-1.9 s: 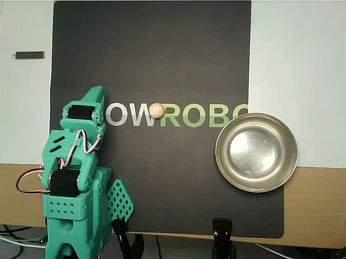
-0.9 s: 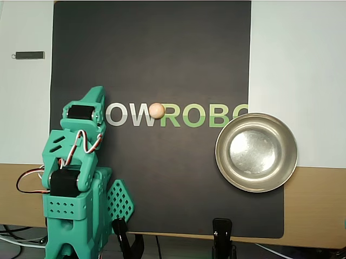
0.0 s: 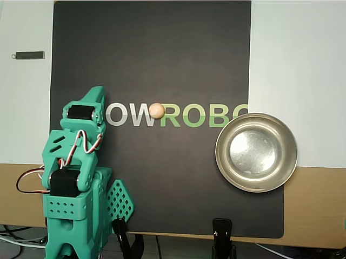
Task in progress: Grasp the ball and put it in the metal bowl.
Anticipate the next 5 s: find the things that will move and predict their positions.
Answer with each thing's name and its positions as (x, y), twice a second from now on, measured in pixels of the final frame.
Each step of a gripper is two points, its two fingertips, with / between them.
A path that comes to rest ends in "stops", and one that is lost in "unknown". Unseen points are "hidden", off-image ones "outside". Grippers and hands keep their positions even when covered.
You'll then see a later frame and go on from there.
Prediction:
teal robot gripper: (101, 87)/(97, 87) (101, 87)/(97, 87) (101, 87)/(97, 87) (100, 88)/(97, 87) (99, 88)/(95, 87) (91, 89)/(88, 86) (89, 85)/(86, 81) (97, 87)/(95, 83) (108, 89)/(105, 86) (112, 94)/(109, 91) (121, 99)/(117, 97)

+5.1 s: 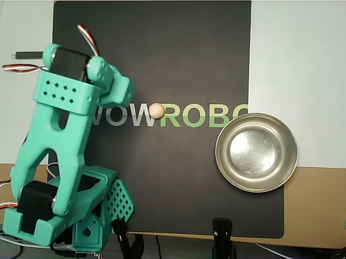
teal robot gripper: (124, 100)/(120, 98) (141, 109)/(138, 106) (156, 117)/(154, 112) (160, 117)/(155, 111) (162, 118)/(156, 110) (161, 119)/(153, 107) (160, 120)/(150, 105) (159, 121)/(147, 104) stops

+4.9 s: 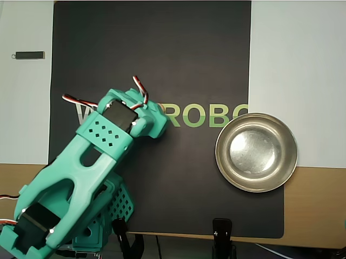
teal robot gripper: (159, 121)/(147, 104) (167, 114)/(152, 98) (164, 117)/(150, 101) (164, 118)/(149, 102) (163, 118)/(149, 102) (163, 118)/(149, 103) (163, 118)/(149, 103) (163, 117)/(150, 103) (163, 117)/(150, 104) (163, 117)/(151, 105) (165, 114)/(154, 102)

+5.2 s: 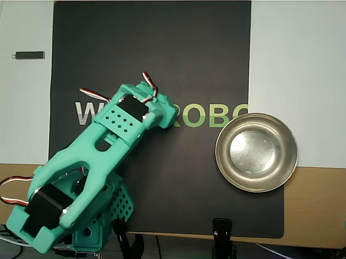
teal robot gripper: (170, 108)/(158, 97) (172, 109)/(161, 98) (176, 108)/(165, 97) (183, 117)/(172, 104) (196, 128)/(186, 114) (217, 139)/(209, 124) (238, 150)/(232, 134) (254, 157)/(250, 141) (259, 157)/(256, 141) stops

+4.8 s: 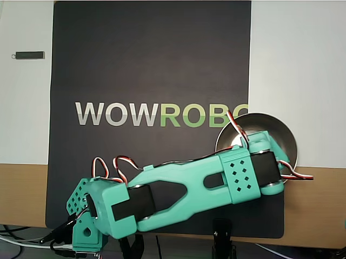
peach ball with black band: hidden hidden hidden (247, 138) hidden hidden hidden hidden (258, 140) stops
teal robot gripper: (259, 155)/(256, 139) (259, 154)/(256, 138) (259, 154)/(256, 136) (259, 154)/(255, 134) (259, 154)/(255, 133) (259, 154)/(255, 133) (259, 153)/(254, 132) (257, 145)/(250, 124) (240, 110)/(228, 90) (192, 69)/(177, 51) (140, 55)/(128, 36)

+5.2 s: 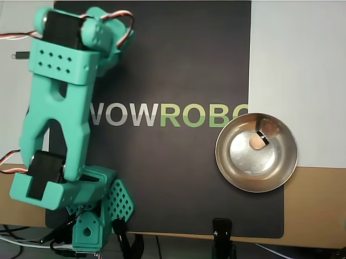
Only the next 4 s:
teal robot gripper: (119, 49)/(108, 30) (79, 47)/(76, 30) (73, 45)/(72, 35) (82, 54)/(79, 50) (88, 66)/(85, 64) (89, 73)/(86, 72) (92, 86)/(89, 85) stops

